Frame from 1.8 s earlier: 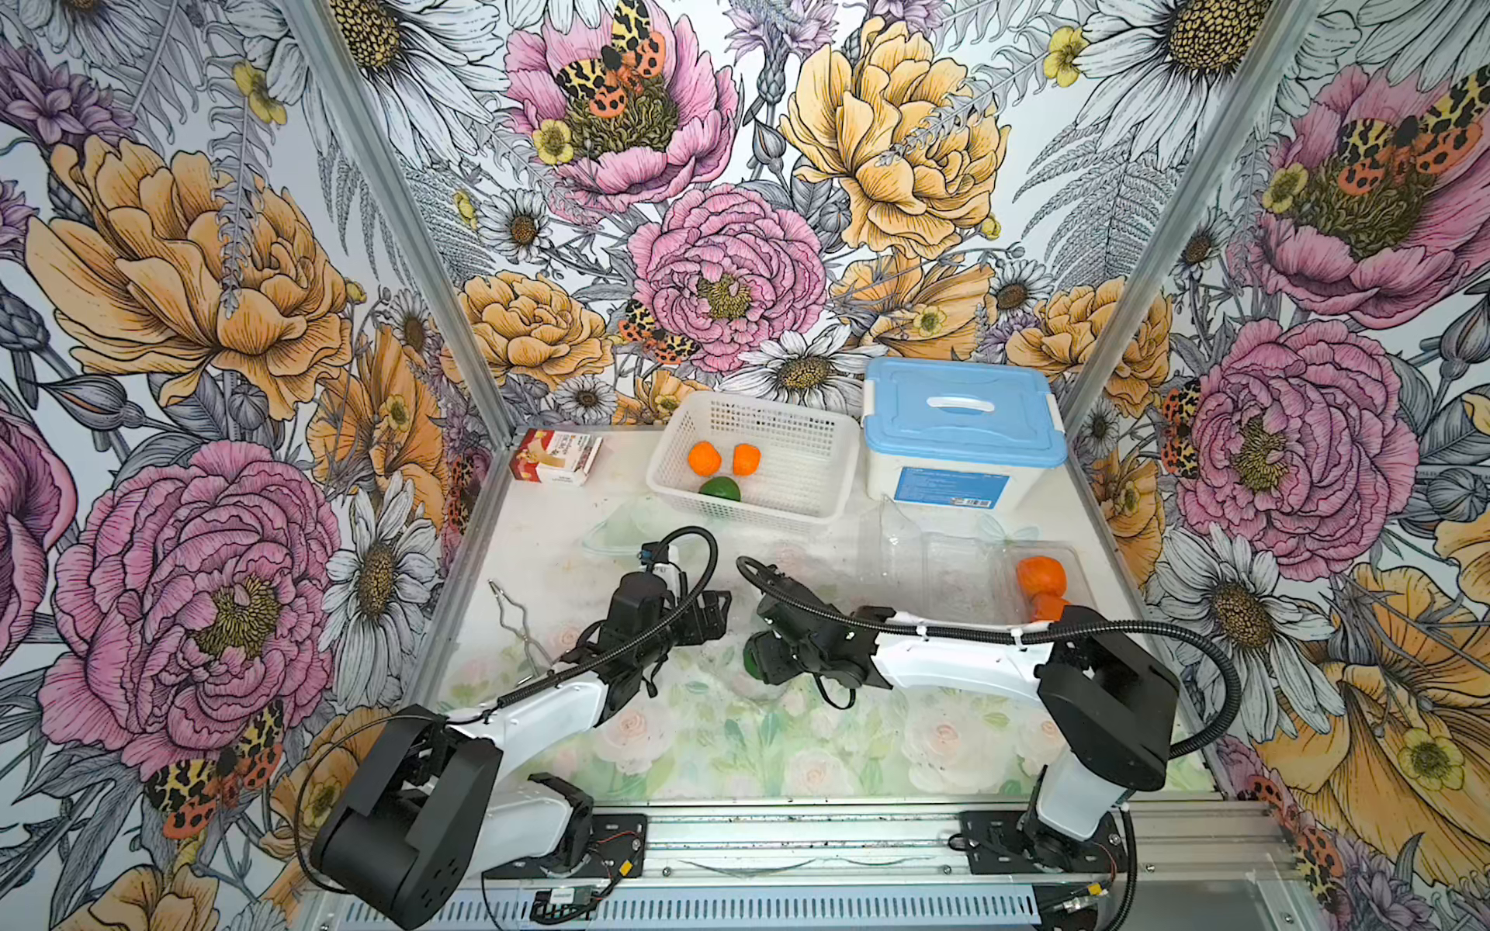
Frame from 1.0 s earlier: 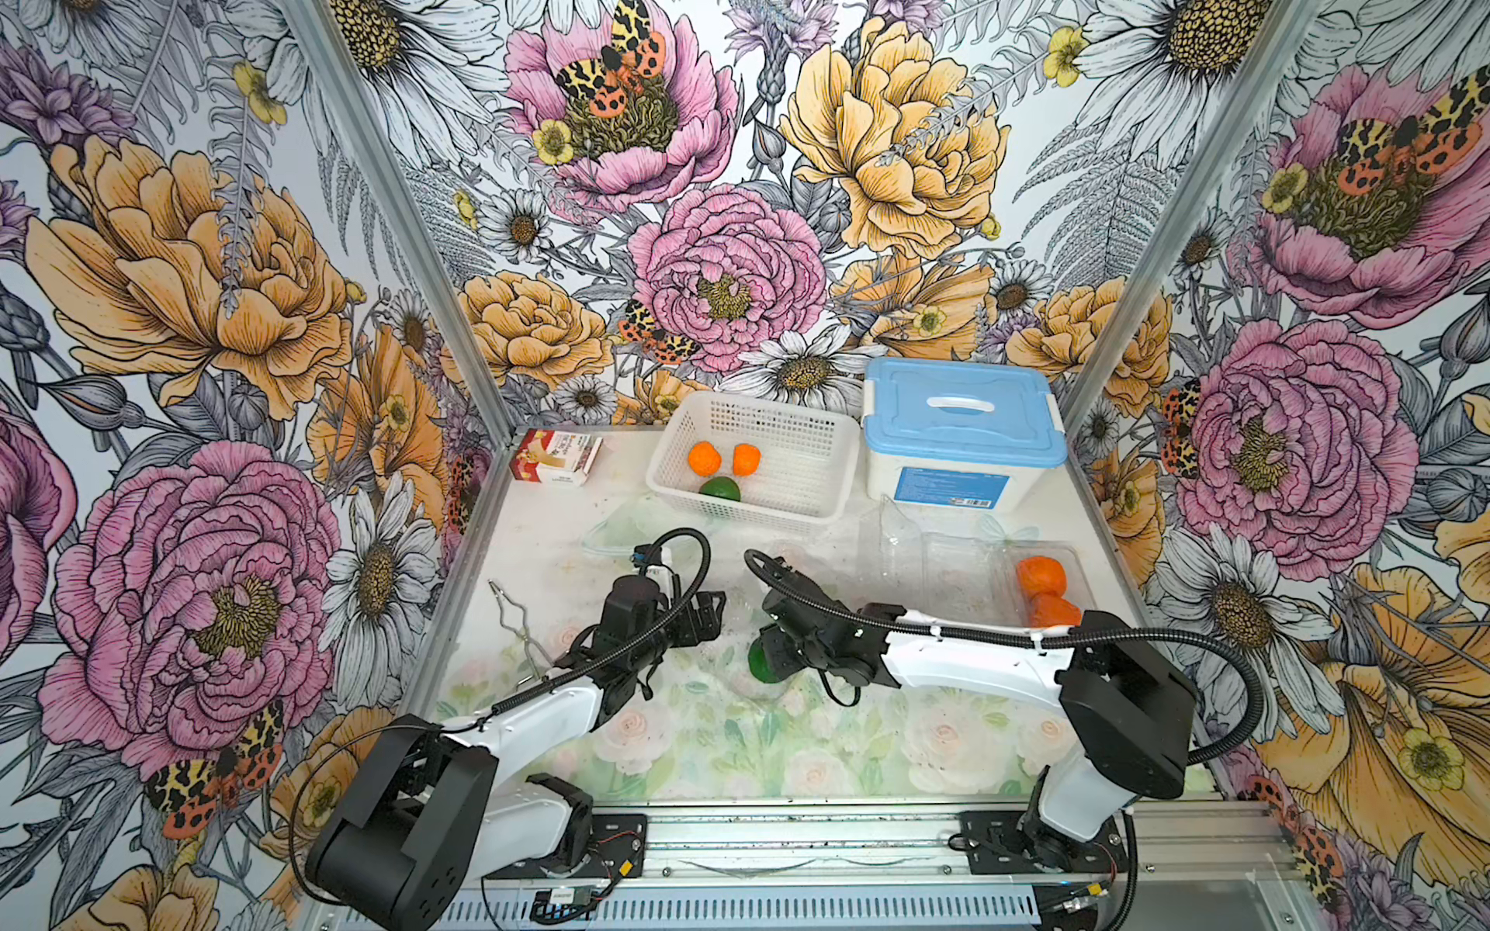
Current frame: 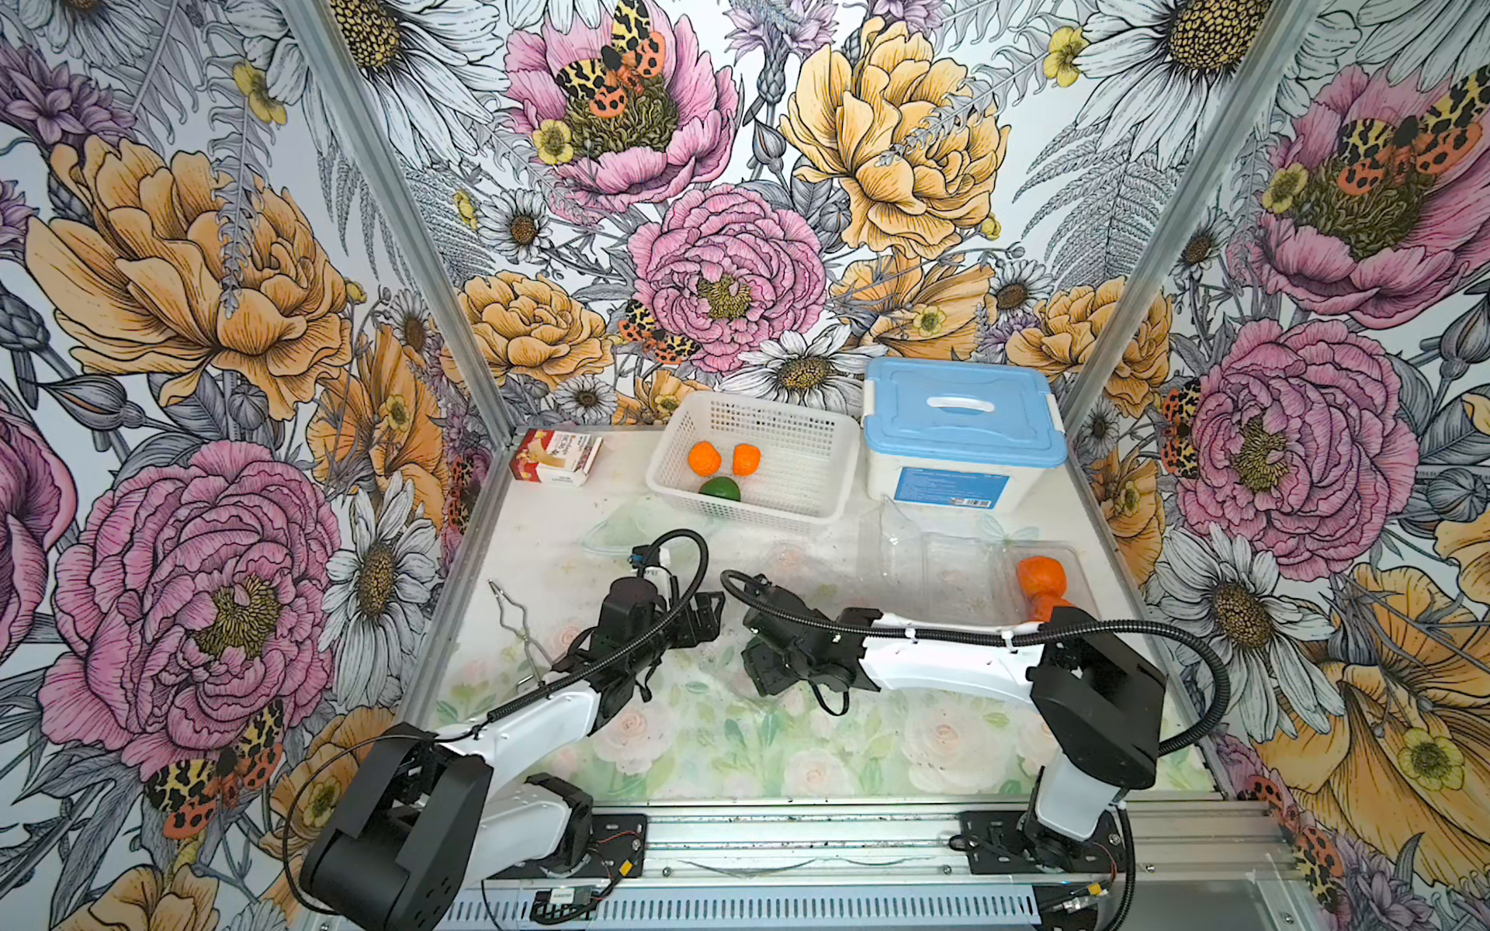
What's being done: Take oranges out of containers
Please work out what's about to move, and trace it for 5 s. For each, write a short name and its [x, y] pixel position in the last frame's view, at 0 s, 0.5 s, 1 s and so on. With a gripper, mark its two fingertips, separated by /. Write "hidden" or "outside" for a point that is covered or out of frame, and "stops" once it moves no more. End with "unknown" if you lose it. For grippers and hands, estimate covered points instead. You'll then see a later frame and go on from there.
green citrus fruit: [766, 663] hidden hidden [787, 503] [819, 475] [780, 491] [765, 484] [760, 492] stops
robot's left gripper: [673, 602]/[722, 597] [674, 602]/[723, 597] [669, 606]/[717, 600] [662, 598]/[711, 593] [655, 598]/[707, 593] [655, 603]/[707, 599] [661, 596]/[715, 597] [651, 620]/[703, 612] [656, 638]/[706, 627] [661, 638]/[710, 627] [667, 634]/[717, 624]
robot's right gripper: [751, 664]/[787, 644] [751, 660]/[786, 641] [754, 632]/[789, 613] [778, 513]/[815, 502] [807, 475]/[846, 470] [824, 479]/[869, 470] [867, 541]/[899, 534] [862, 558]/[863, 558] [801, 581]/[802, 581] [766, 612]/[771, 610] [746, 630]/[758, 625]

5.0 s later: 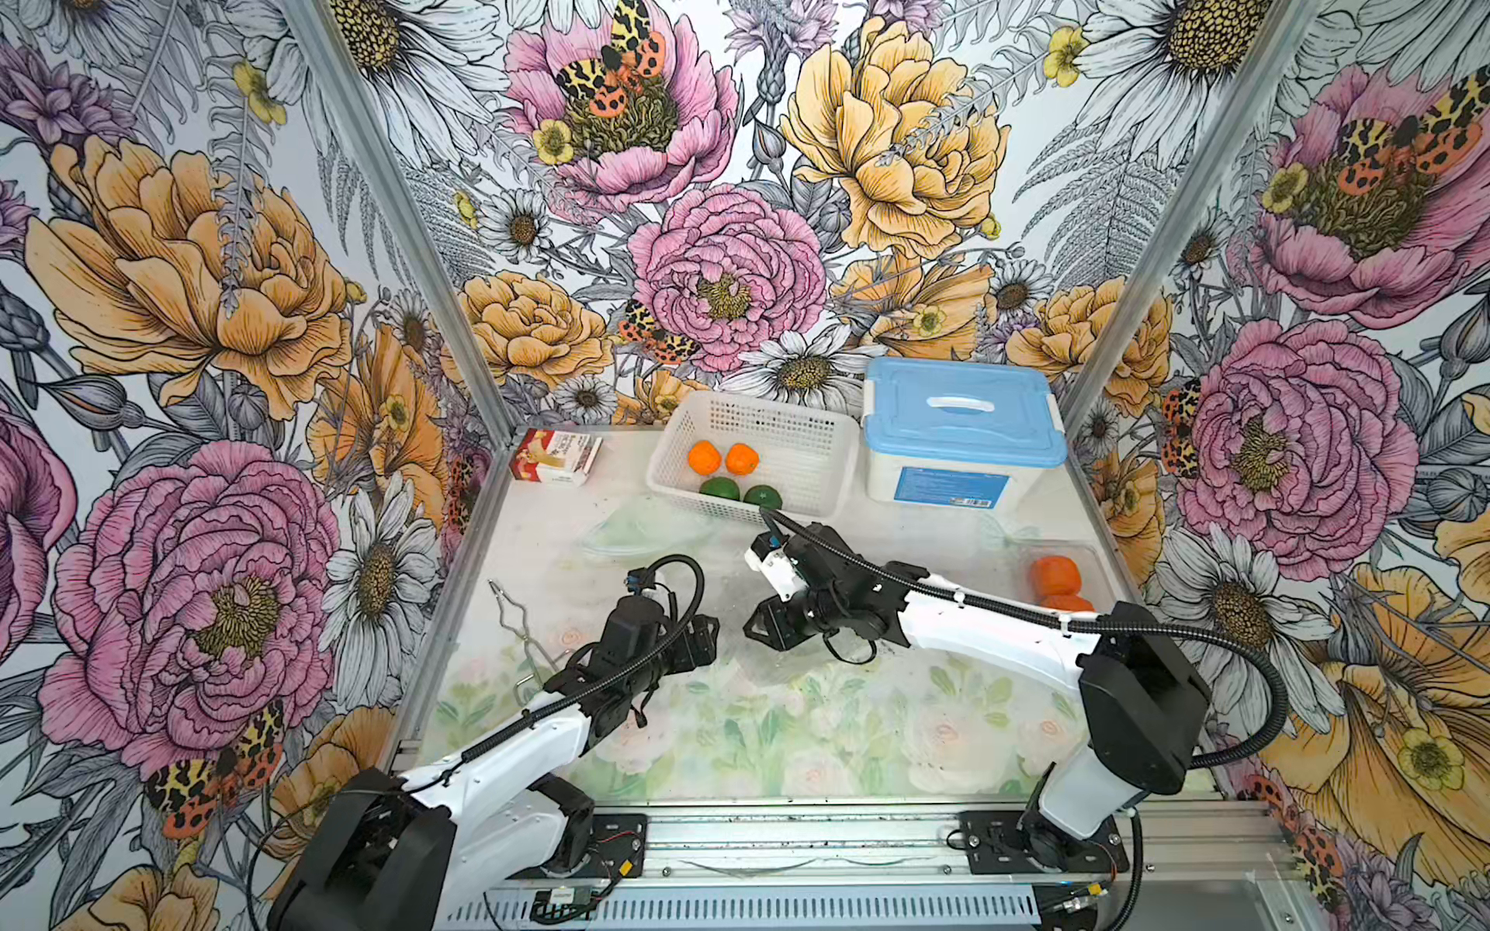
clear plastic clamshell: [785, 600] [785, 599] [762, 589] [713, 569] [687, 558] stops
robot's left gripper: [667, 634]/[717, 624] [670, 610]/[719, 602] [626, 619]/[679, 610] [606, 634]/[660, 620] [611, 635]/[665, 622] [651, 609]/[704, 604] [685, 598]/[737, 604] stops
robot's right gripper: [746, 630]/[758, 625] [744, 625]/[753, 621] [712, 584]/[718, 582] [648, 540]/[662, 539] [666, 536]/[701, 531] [878, 505]/[921, 512] [1031, 544]/[1082, 568] [1078, 569]/[1132, 599] [1056, 577]/[1105, 605] [1023, 572]/[1069, 594] [985, 564]/[1030, 581]

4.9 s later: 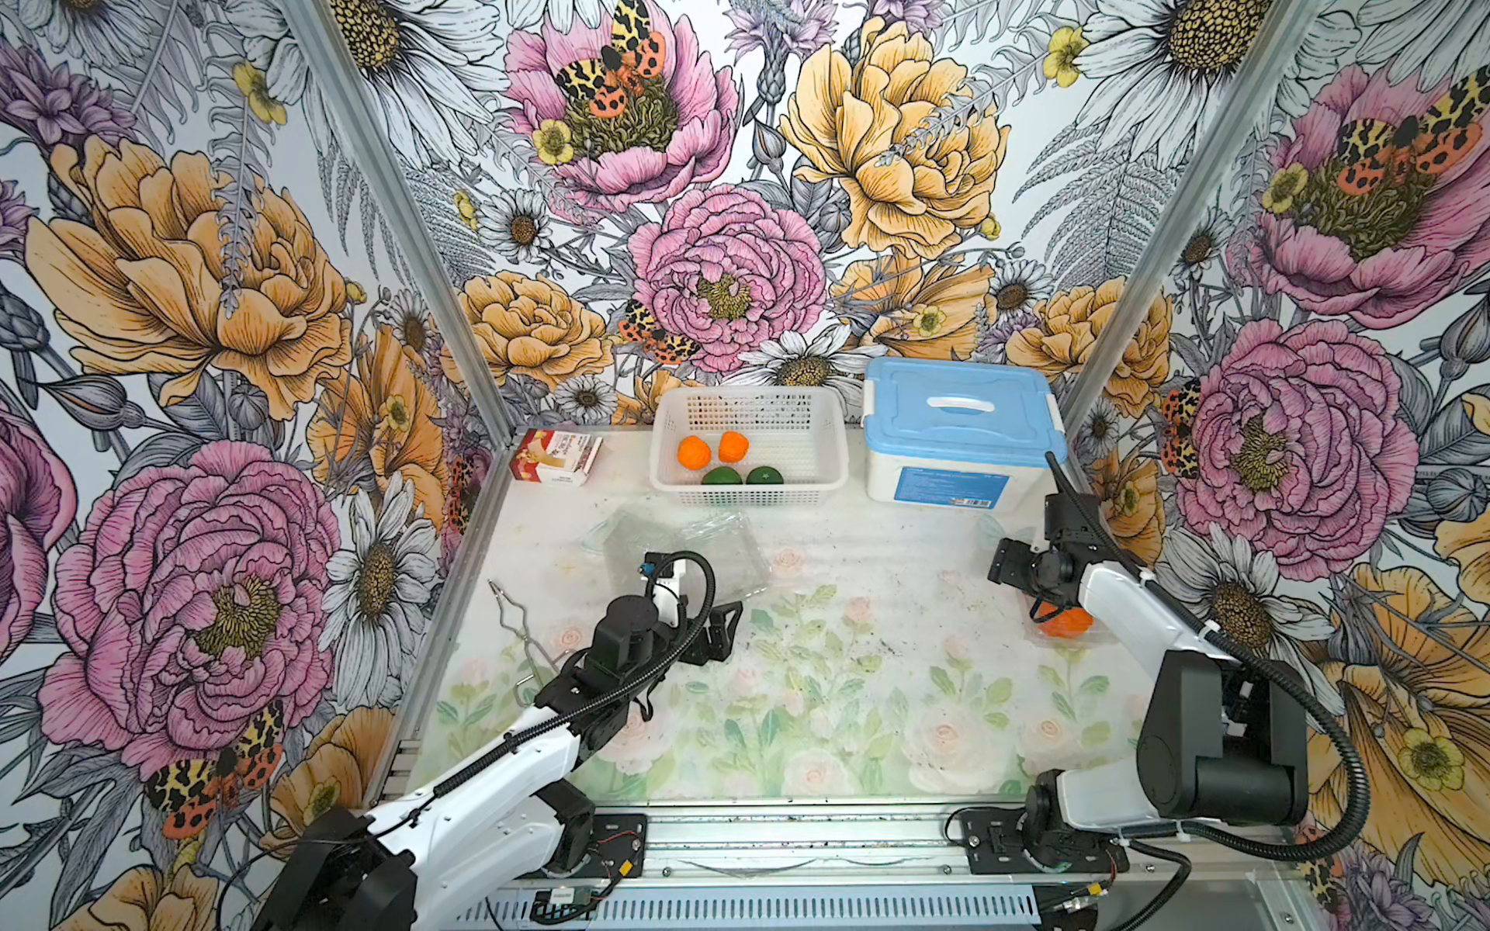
clear clamshell of oranges: [1064, 594] [1057, 592] [1050, 591] [980, 582] [950, 584] [921, 585] [899, 587] [892, 589] [884, 589] stops
robot's left gripper: [688, 599]/[740, 607] [688, 597]/[739, 605] [688, 597]/[739, 605] [690, 603]/[741, 610] [722, 601]/[771, 610] [770, 594]/[816, 600] [799, 586]/[840, 591] [818, 591]/[861, 599] [816, 596]/[852, 603] [817, 591]/[842, 595] [815, 595]/[837, 599]
robot's right gripper: [993, 566]/[1038, 583] [1047, 539]/[1092, 566] [1052, 562]/[1095, 592] [978, 550]/[1018, 570] [909, 560]/[950, 570] [912, 565]/[945, 574] [909, 569]/[941, 577] [899, 576]/[930, 583] [894, 587]/[926, 595] stops

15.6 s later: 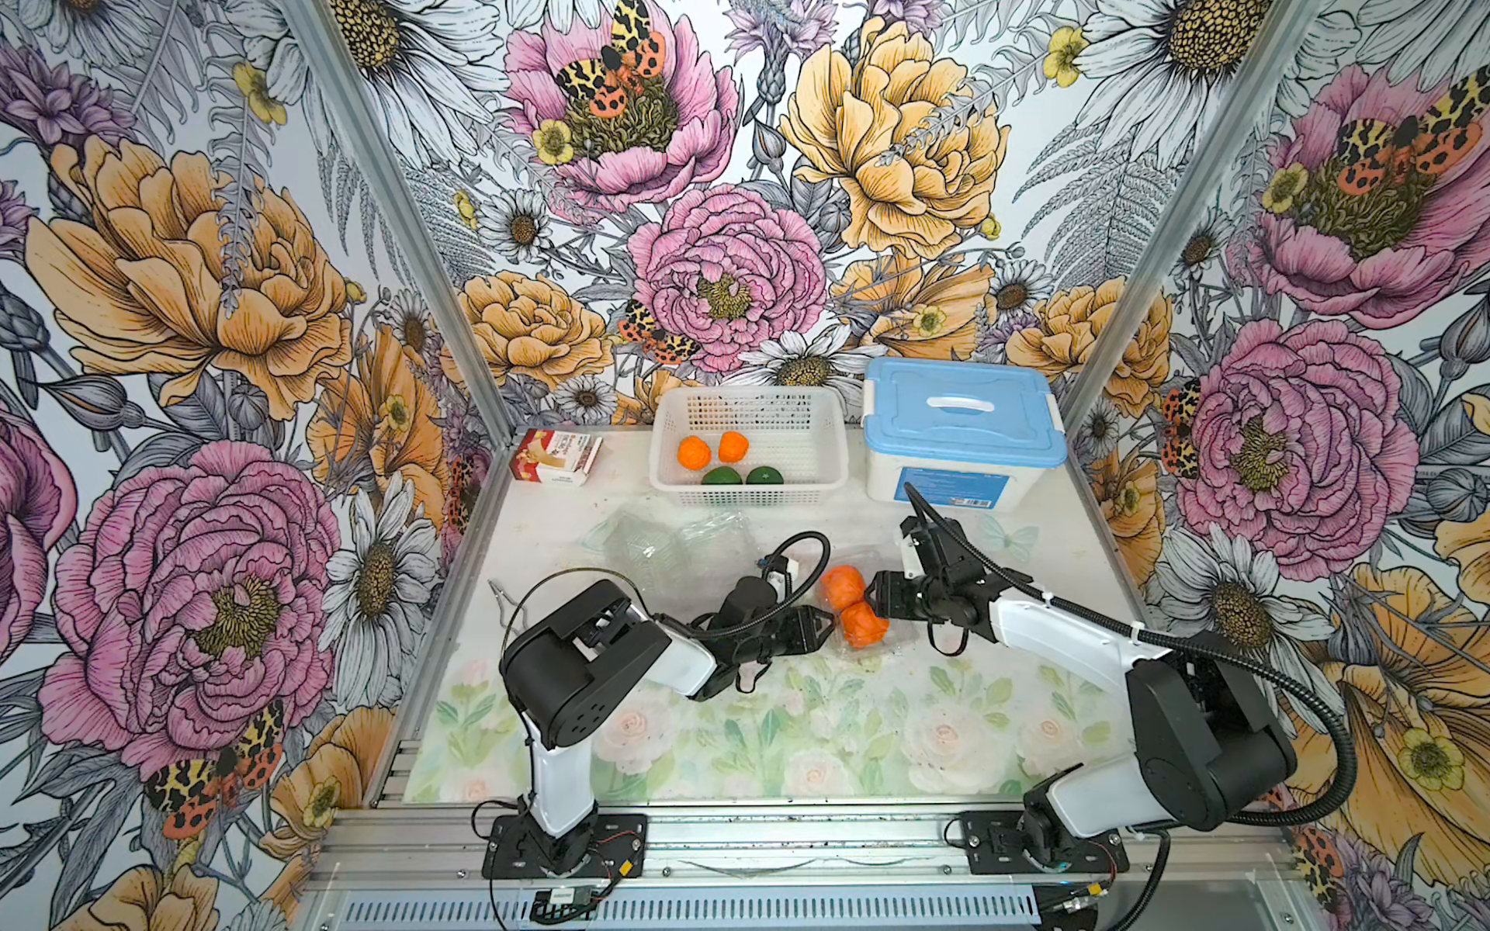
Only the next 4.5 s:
clear clamshell of oranges: [861, 600] [861, 600] [858, 600] [838, 600] stops
robot's left gripper: [823, 625]/[839, 623] [831, 619]/[833, 619] [825, 613]/[826, 613] [799, 602]/[800, 601] stops
robot's right gripper: [865, 596]/[897, 598] [866, 595]/[898, 597] [865, 593]/[901, 594] [869, 589]/[902, 589] [809, 598]/[843, 595] [800, 597]/[836, 592] [798, 592]/[835, 586] [794, 594]/[832, 590] stops

